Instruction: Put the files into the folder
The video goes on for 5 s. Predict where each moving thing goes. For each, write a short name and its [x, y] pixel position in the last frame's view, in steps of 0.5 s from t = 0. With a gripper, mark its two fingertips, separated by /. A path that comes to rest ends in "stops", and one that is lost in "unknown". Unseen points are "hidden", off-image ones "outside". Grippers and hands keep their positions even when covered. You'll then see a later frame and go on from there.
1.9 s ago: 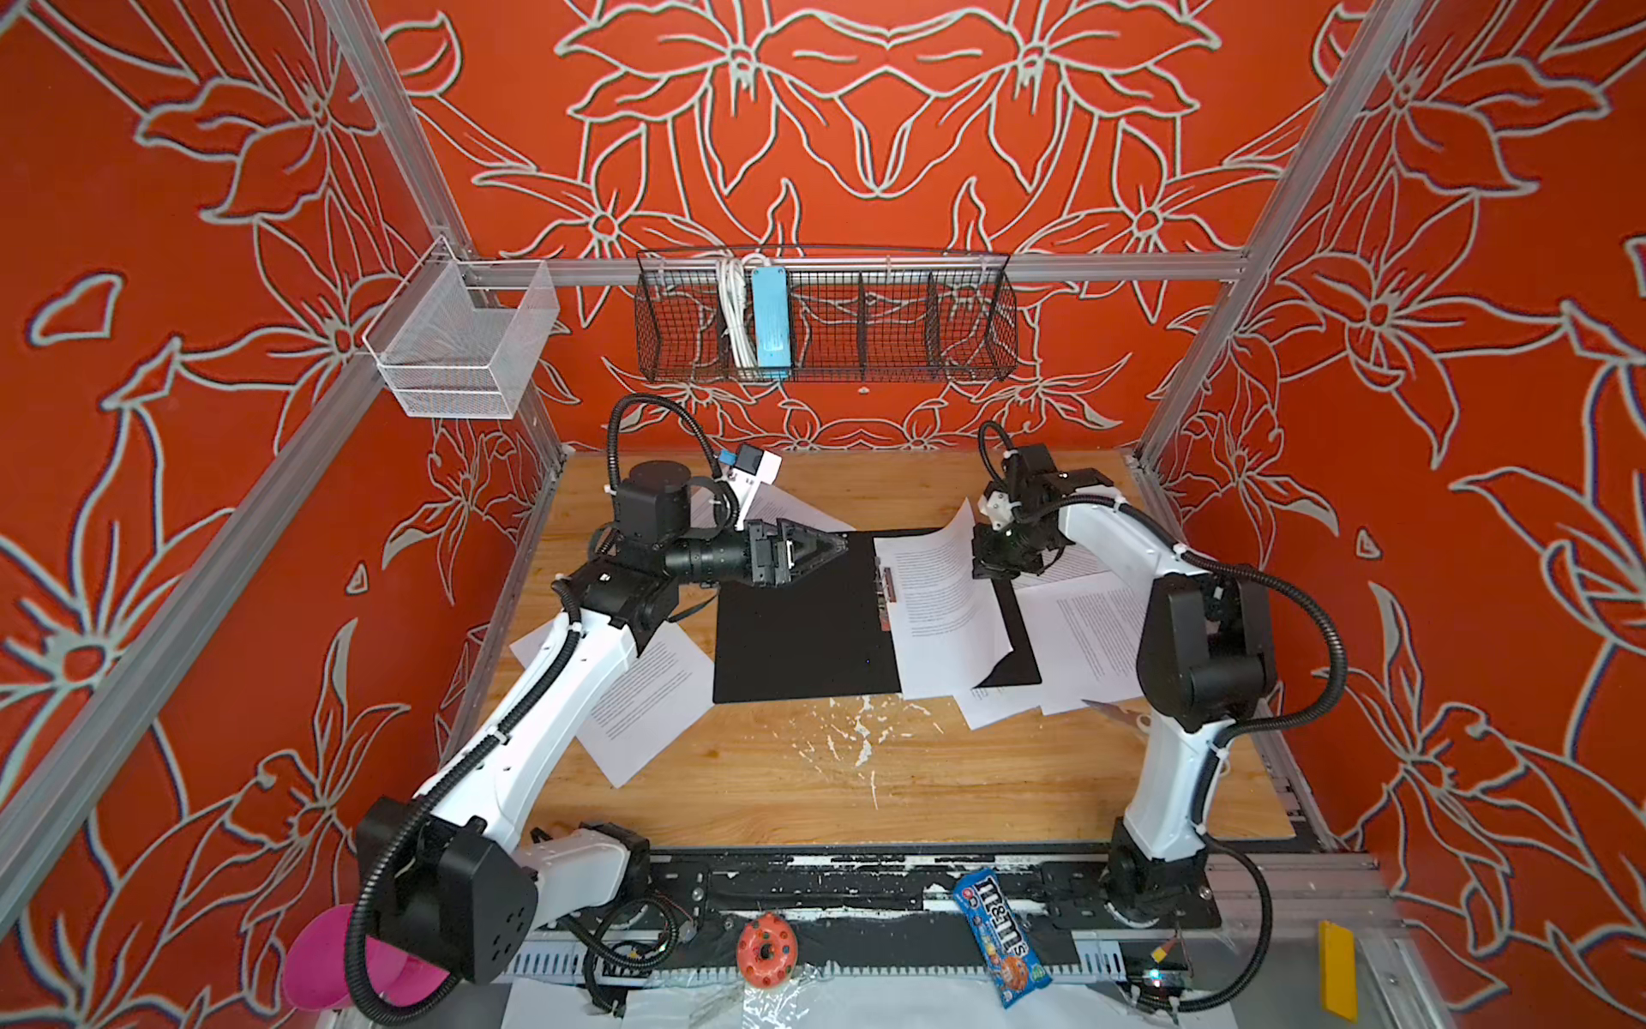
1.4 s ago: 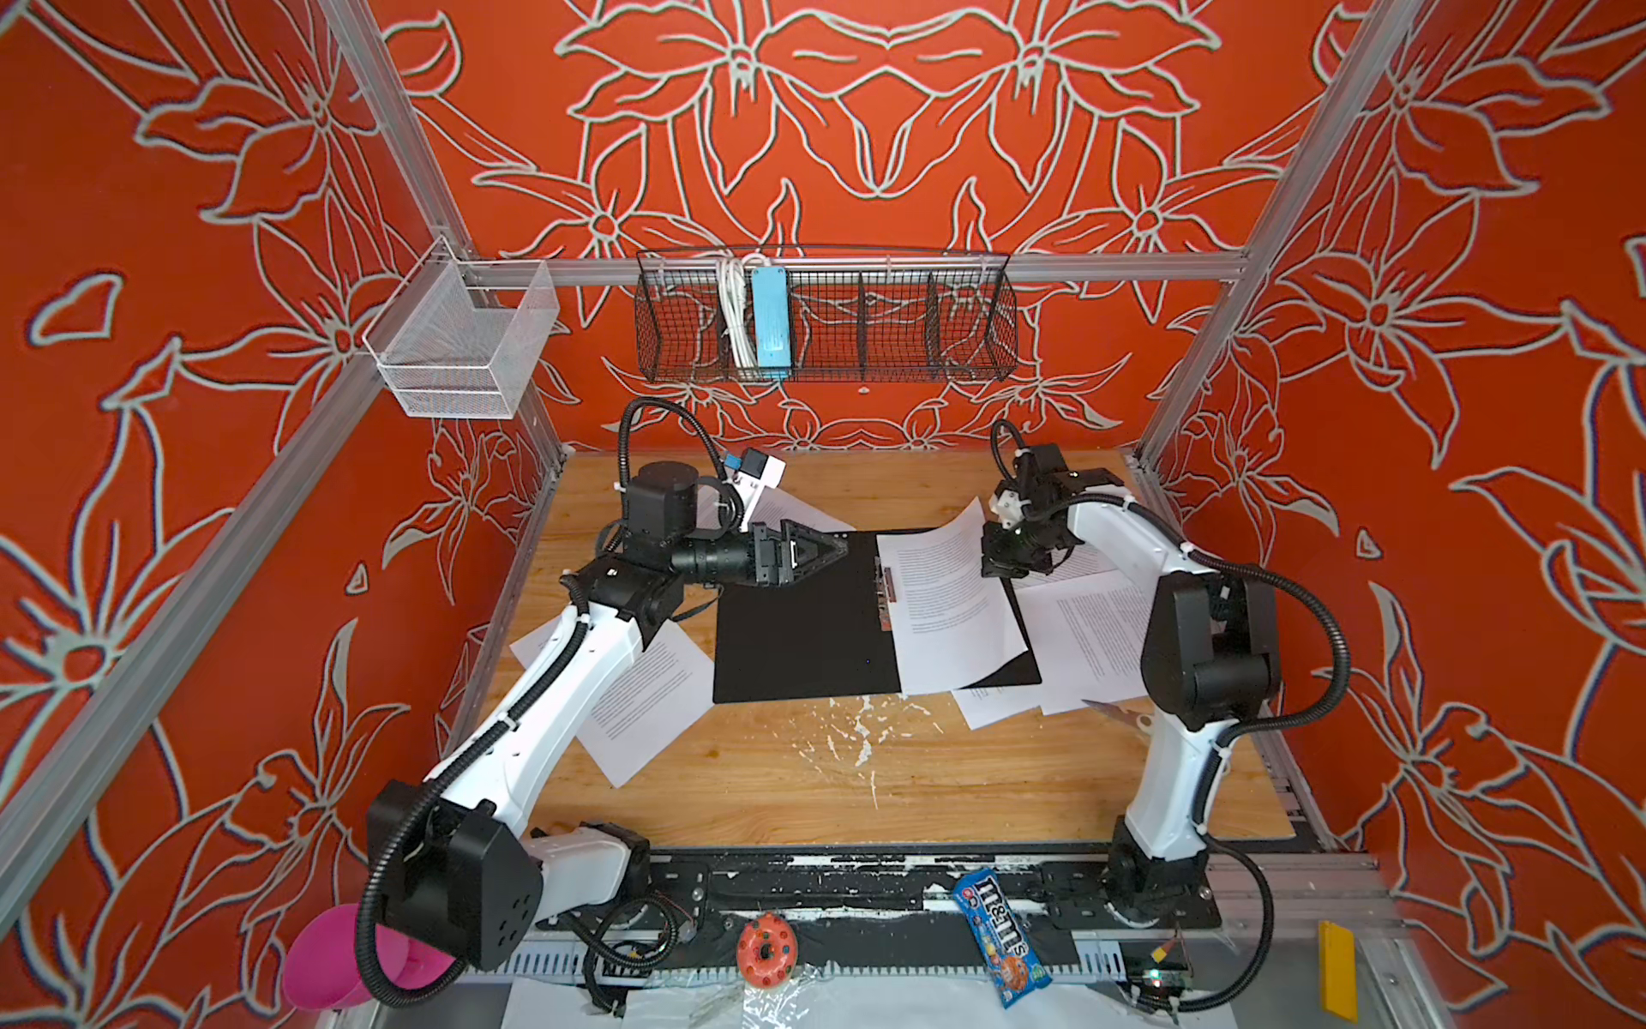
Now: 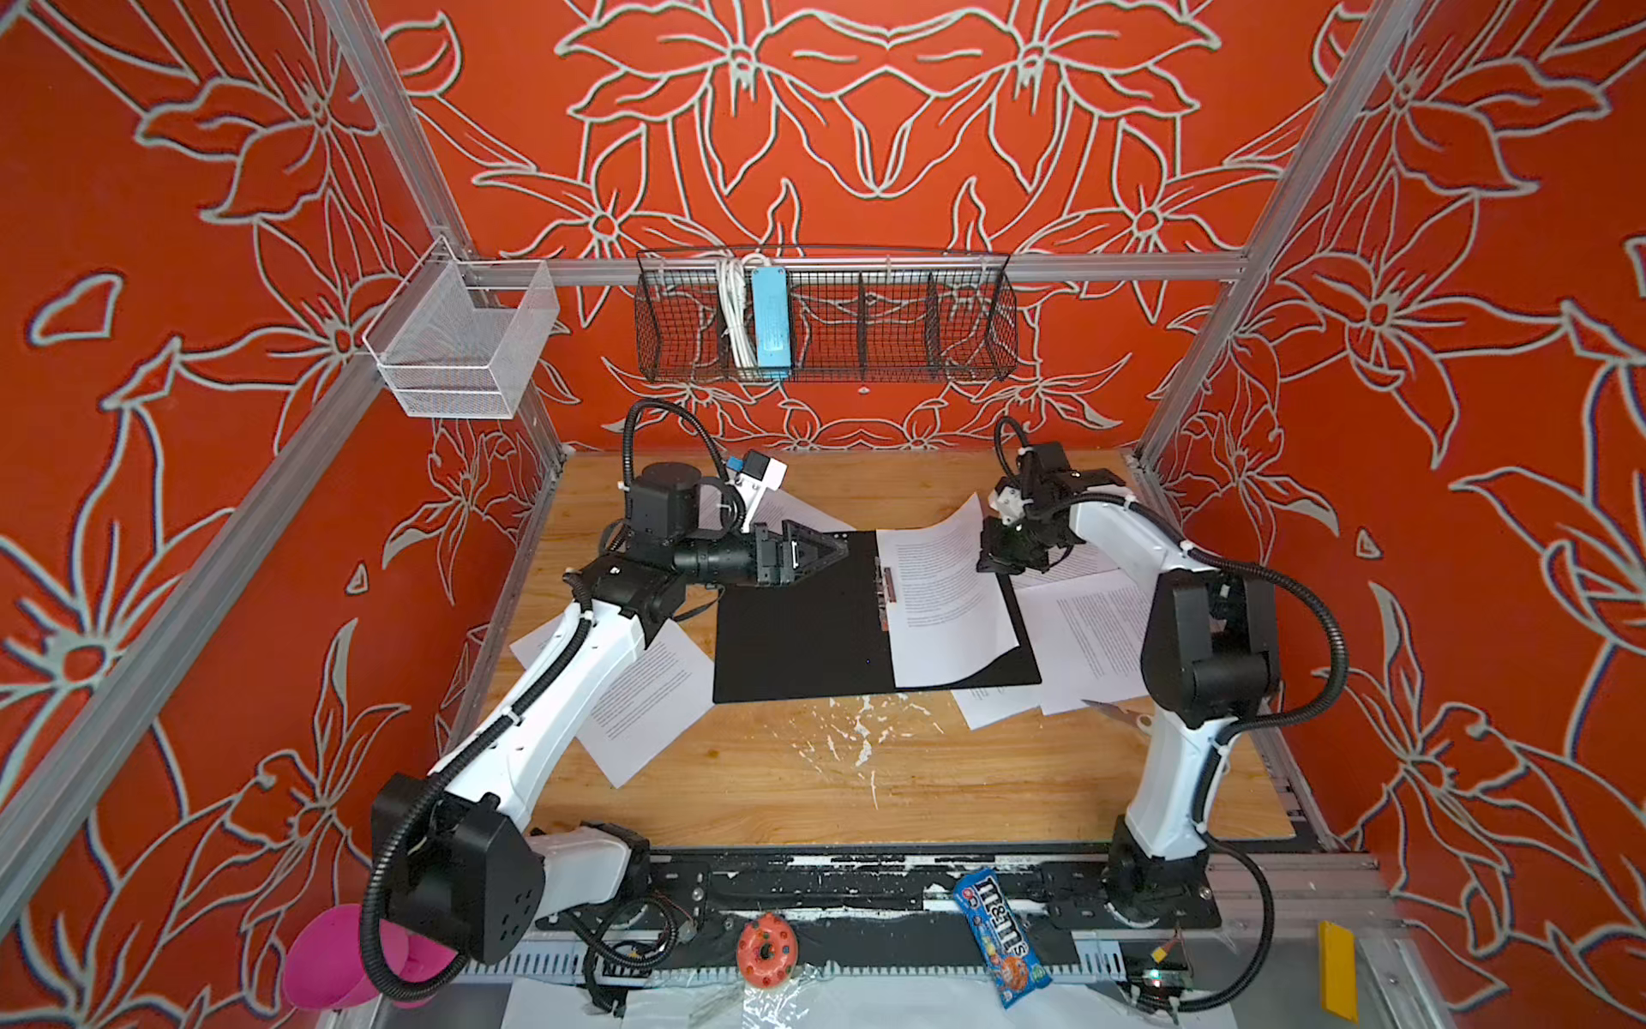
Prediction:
left gripper: [846, 543]/[846, 553] [846, 543]/[846, 553] [846, 543]/[846, 553] [821, 544]/[820, 558] [763, 563]/[754, 588] [655, 634]/[620, 688] [596, 636]/[565, 703] [575, 627]/[545, 693] [591, 622]/[565, 684] stops
right gripper: [975, 563]/[980, 571] [972, 563]/[980, 571] [963, 562]/[1004, 577] [952, 542]/[988, 562] [922, 533]/[937, 558] [841, 603]/[861, 634] [818, 629]/[839, 660] [819, 636]/[843, 664] [812, 639]/[838, 667] stops

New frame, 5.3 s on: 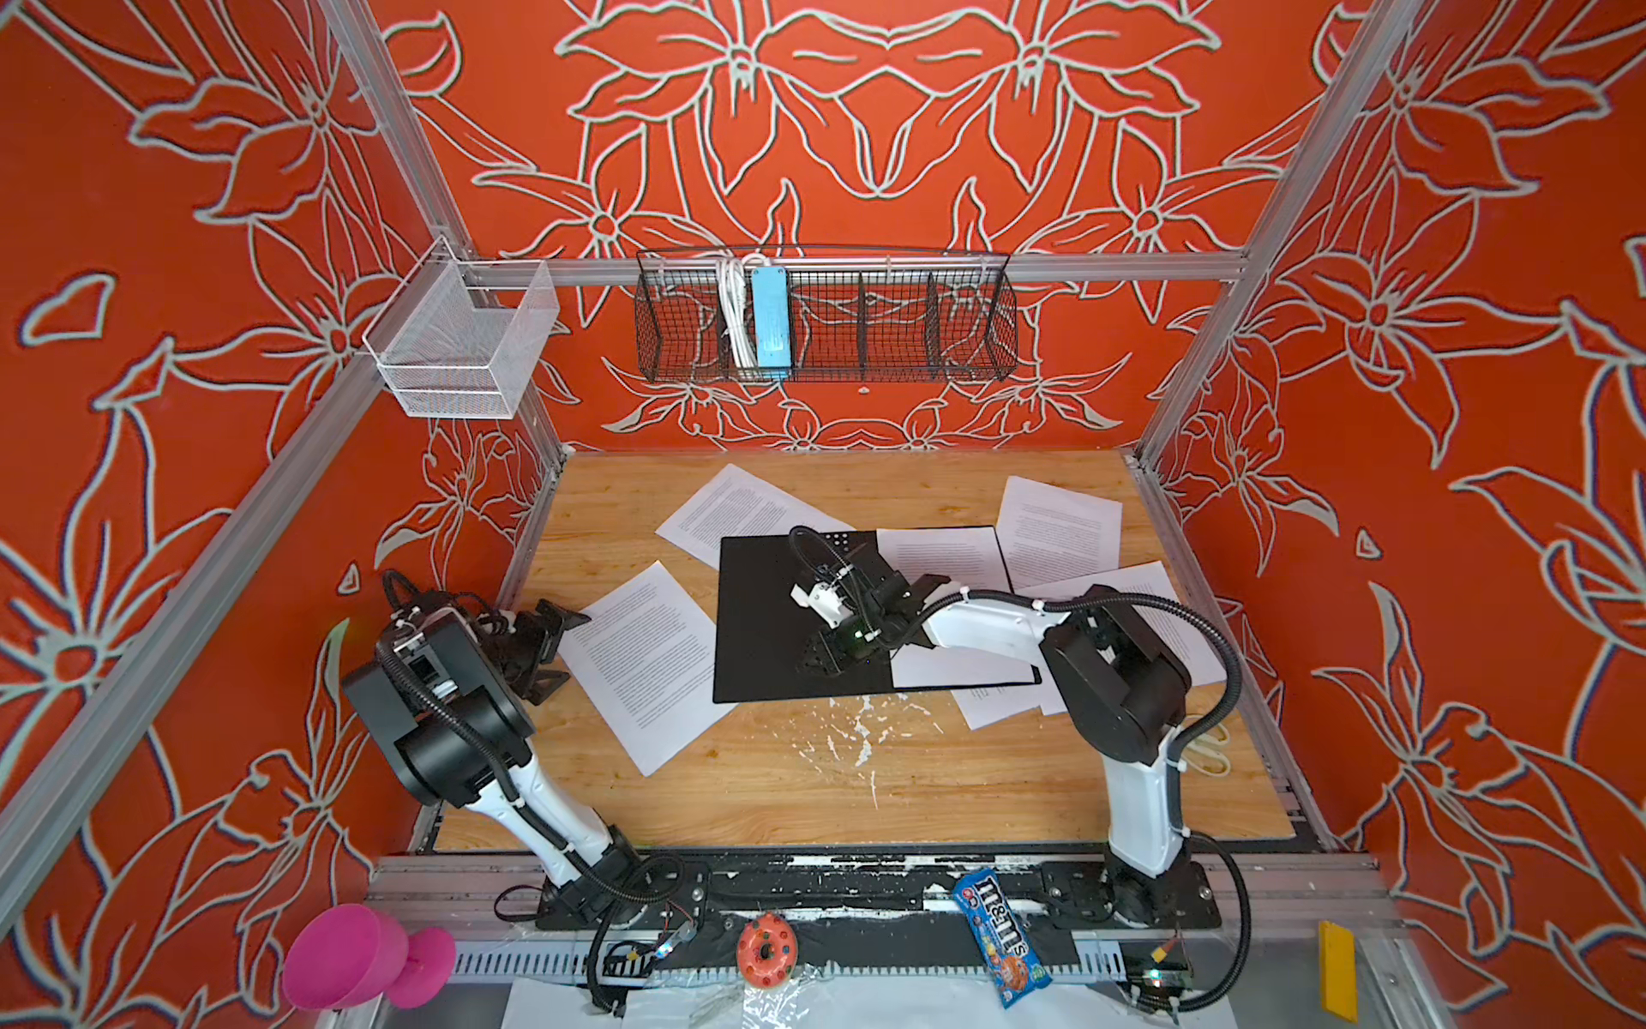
printed paper sheet: [651, 666] [656, 661] [669, 661] [671, 659] [669, 646] [661, 628] [711, 585] [877, 566] [952, 594] [880, 631] [858, 637]
left gripper: [589, 617]/[571, 674] [599, 610]/[581, 669] [614, 628]/[596, 667] [620, 641]/[610, 656] [617, 630]/[612, 638] [622, 599]/[617, 607] [706, 556]/[701, 566] [874, 528]/[871, 537] [938, 543]/[932, 551] [832, 571]/[824, 578] [812, 584]/[804, 589]
right gripper: [805, 651]/[831, 677] [802, 653]/[828, 677] [799, 659]/[826, 678] [797, 661]/[826, 679] [784, 666]/[823, 682] [782, 664]/[823, 682] [798, 634]/[841, 659] [910, 553]/[945, 594] [980, 565]/[1004, 603] [948, 579]/[976, 608] [906, 592]/[932, 614]

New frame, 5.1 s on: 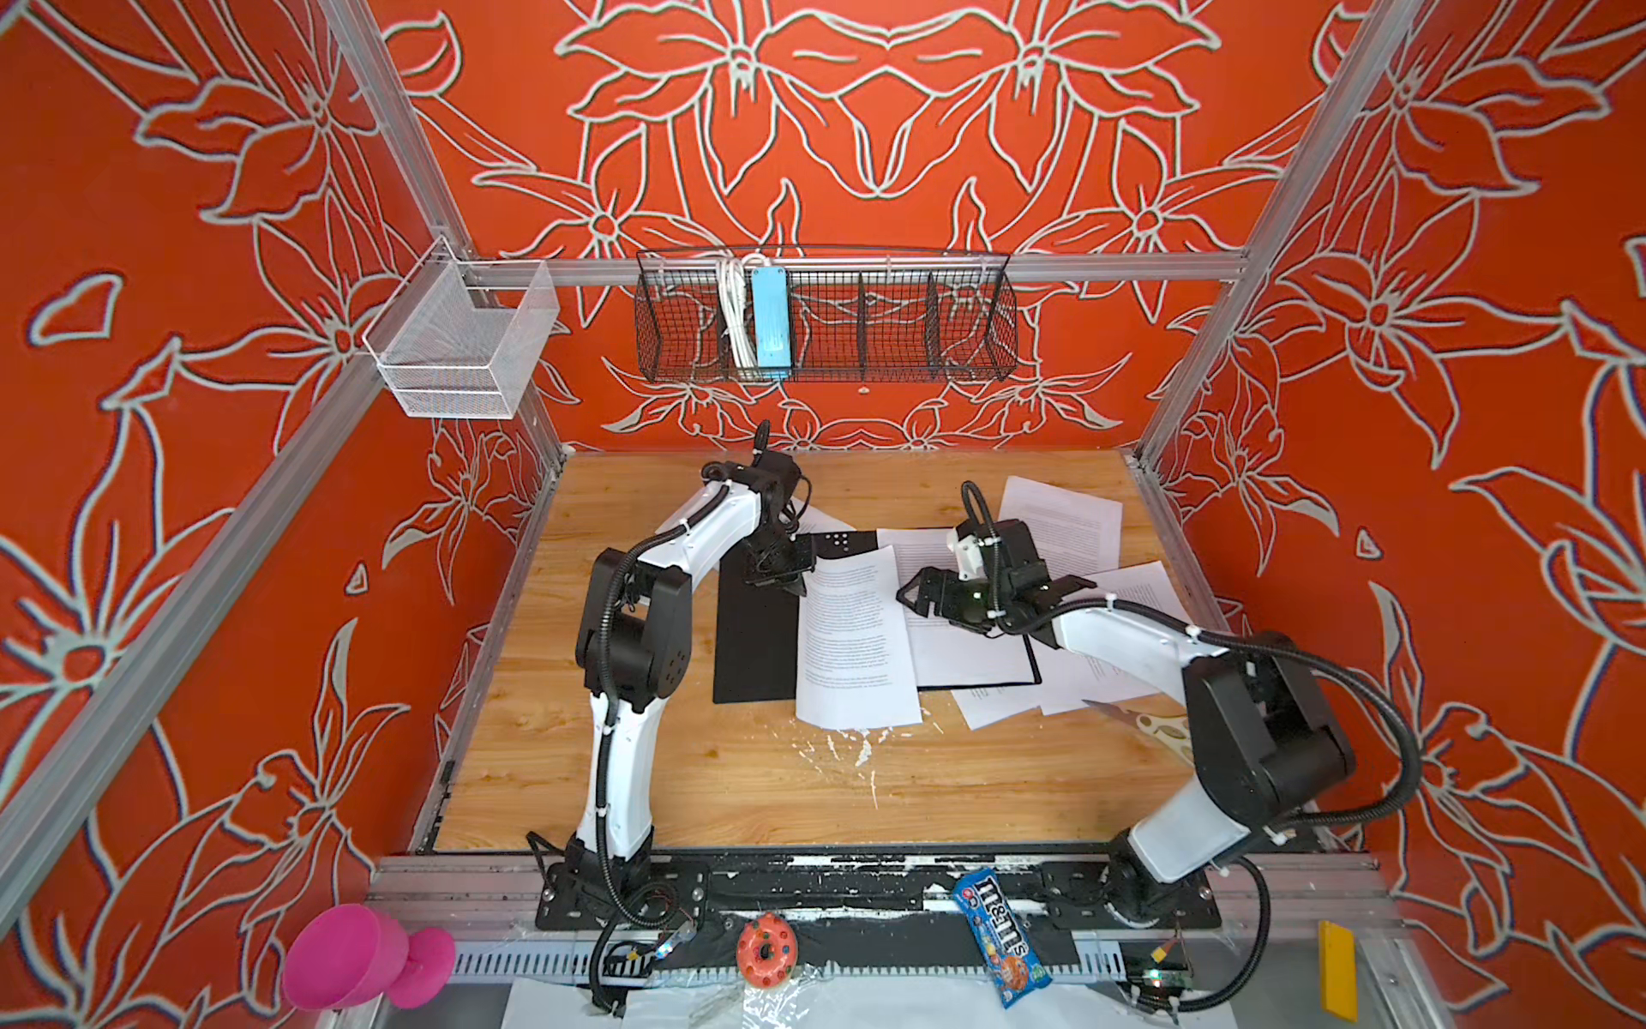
printed paper sheet: [854, 638] [862, 641] [867, 641] [867, 641] [867, 641] [868, 626] [869, 608] [896, 579] [955, 596] stops
left gripper: [808, 587]/[800, 592] [813, 589]/[805, 594] [818, 589]/[810, 594] [818, 589]/[810, 594] [818, 589]/[810, 594] [823, 576]/[816, 582] [829, 559]/[824, 566] [836, 528]/[829, 541] [813, 559]/[806, 580] stops
right gripper: [898, 594]/[923, 615] [887, 597]/[913, 617] [885, 607]/[908, 625] [887, 618]/[910, 636] [889, 630]/[906, 642] [894, 613]/[906, 623] [899, 589]/[908, 597] [936, 553]/[943, 561] [982, 559]/[987, 567] stops

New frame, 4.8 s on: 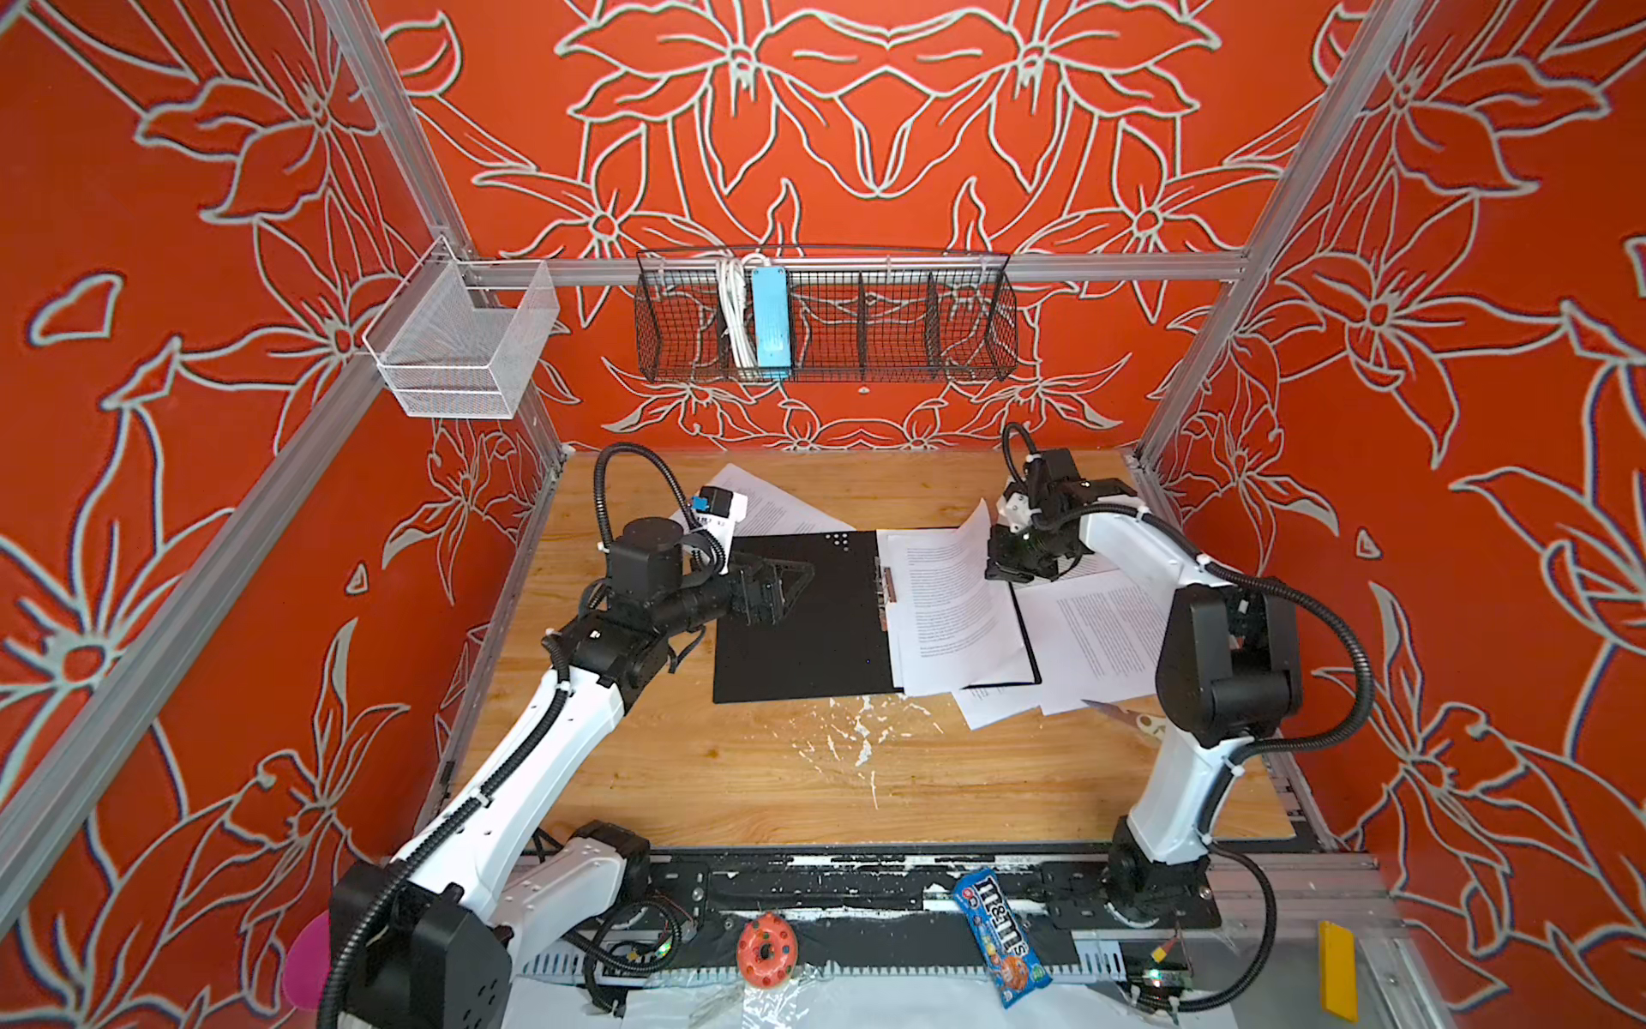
left gripper: [815, 569]/[802, 589] [818, 569]/[805, 589] [818, 569]/[805, 589] [818, 569]/[805, 589] [818, 569]/[805, 589] [817, 569]/[804, 589] [796, 562]/[777, 587] [747, 547]/[714, 581] [722, 540]/[685, 583] [723, 525]/[689, 569] [730, 507]/[707, 551]
right gripper: [985, 571]/[990, 579] [977, 566]/[982, 573] [972, 564]/[979, 572] [970, 563]/[977, 571] [968, 563]/[991, 573] [972, 560]/[1006, 572] [947, 565]/[978, 579] [866, 588]/[891, 607] [826, 603]/[847, 625] [820, 615]/[841, 638] [818, 615]/[838, 638]

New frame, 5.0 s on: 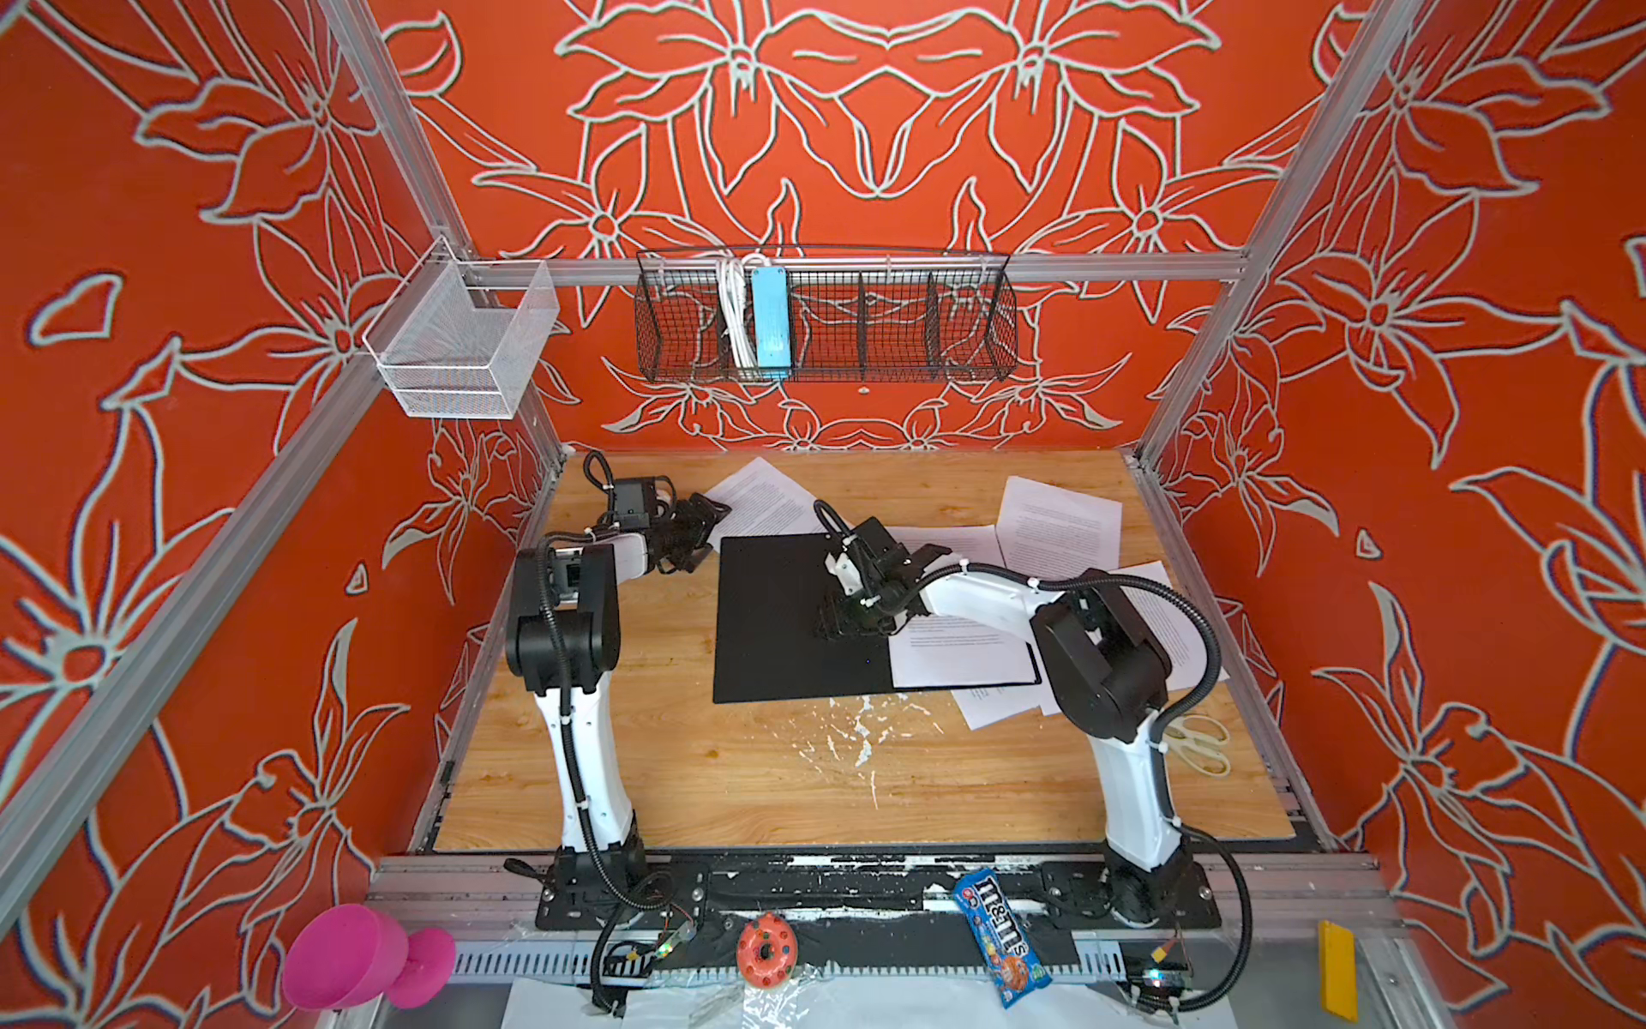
printed paper sheet: [772, 525] [772, 525] [772, 525] [772, 525] [772, 525] [772, 525] [758, 514] [704, 496] [777, 525] [917, 577] [941, 606]
left gripper: [730, 507]/[707, 551] [720, 496]/[684, 543] [720, 490]/[684, 535] [720, 483]/[684, 527] [729, 484]/[693, 529] [730, 501]/[708, 527] [708, 503]/[699, 514] [677, 479]/[671, 489] [796, 498]/[791, 509] [920, 529]/[916, 542] [884, 537]/[880, 547]
right gripper: [818, 615]/[838, 638] [805, 589]/[826, 612] [806, 577]/[826, 601] [807, 565]/[826, 590] [806, 558]/[826, 584] [803, 560]/[824, 584] [812, 541]/[832, 567] [878, 521]/[903, 551] [940, 527]/[970, 561] [988, 542]/[1016, 582] [1011, 557]/[1040, 600]

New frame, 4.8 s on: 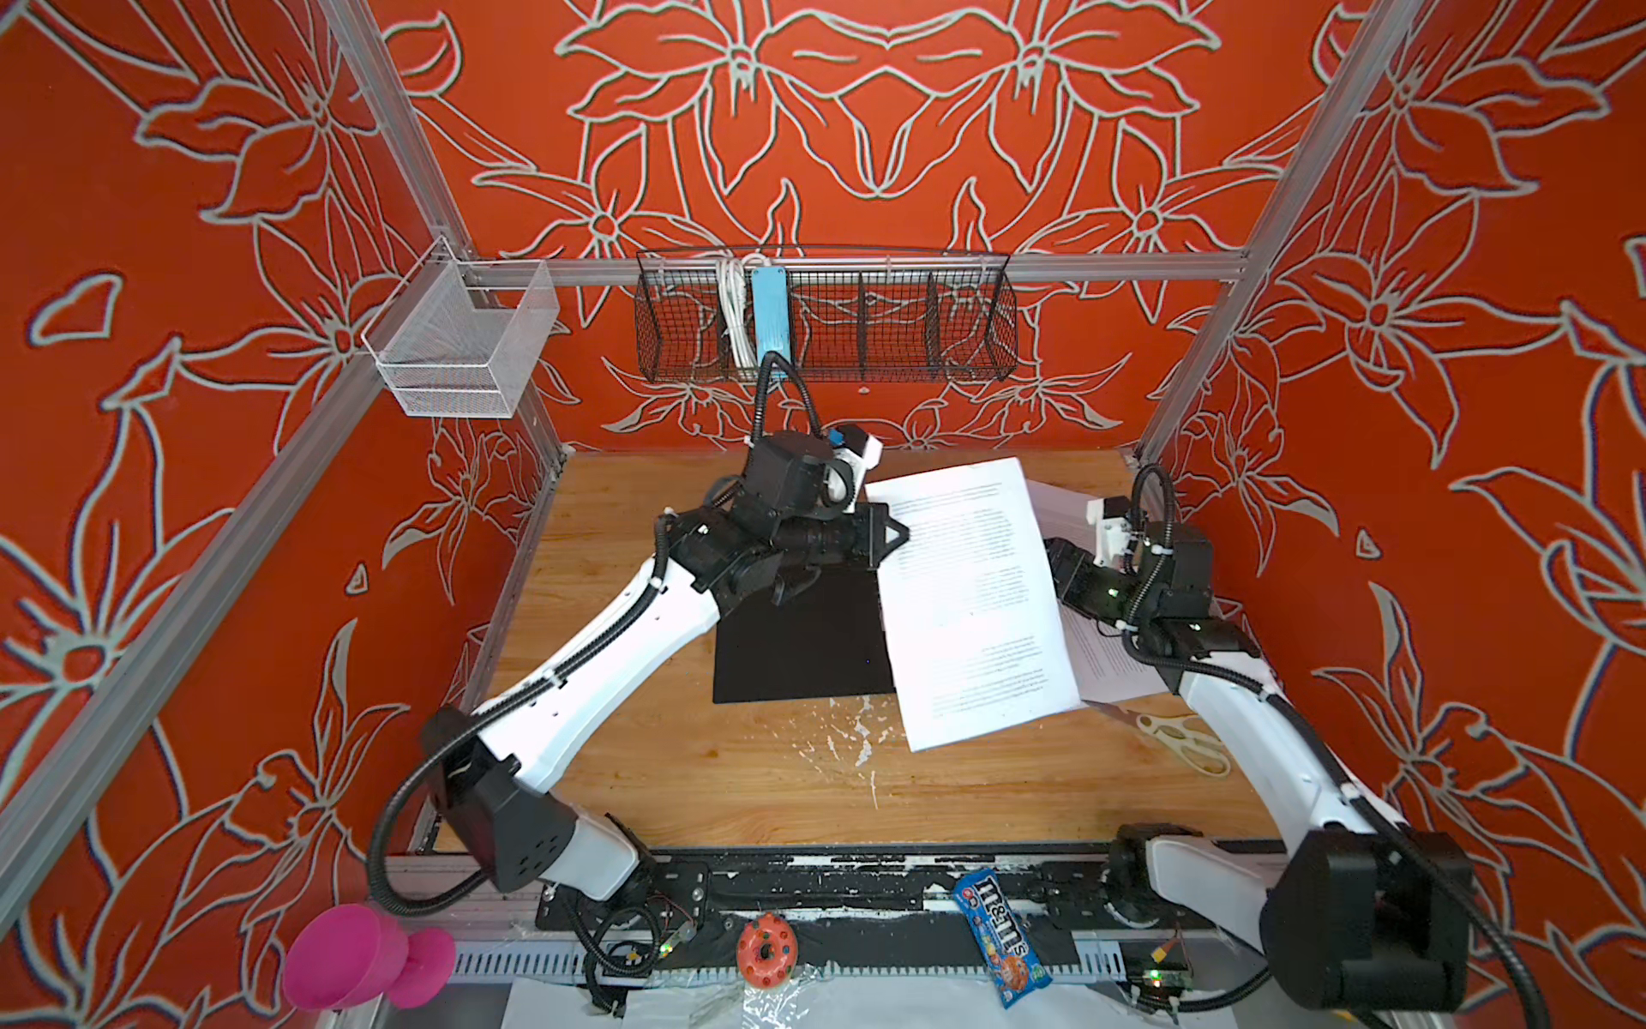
printed paper sheet: [972, 602] [895, 612] [882, 613] [869, 615] [869, 615] [870, 613] [872, 610] [891, 610] [910, 608] [924, 595] [949, 594]
left gripper: [908, 527]/[905, 540] [849, 551]/[841, 558] [836, 555]/[828, 562] [823, 560]/[815, 565] [822, 561]/[815, 566] [825, 560]/[818, 565] [831, 556]/[820, 563] [836, 522]/[820, 539] [823, 538]/[806, 562] [802, 603]/[788, 625] [801, 625]/[788, 646]
right gripper: [1026, 548]/[1052, 594] [988, 571]/[1021, 610] [948, 584]/[982, 614] [908, 597]/[944, 619] [898, 599]/[932, 618] [900, 597]/[923, 611] [903, 592]/[913, 599] [917, 590]/[926, 598] [934, 590]/[942, 598] [948, 575]/[956, 583] [974, 572]/[981, 580]

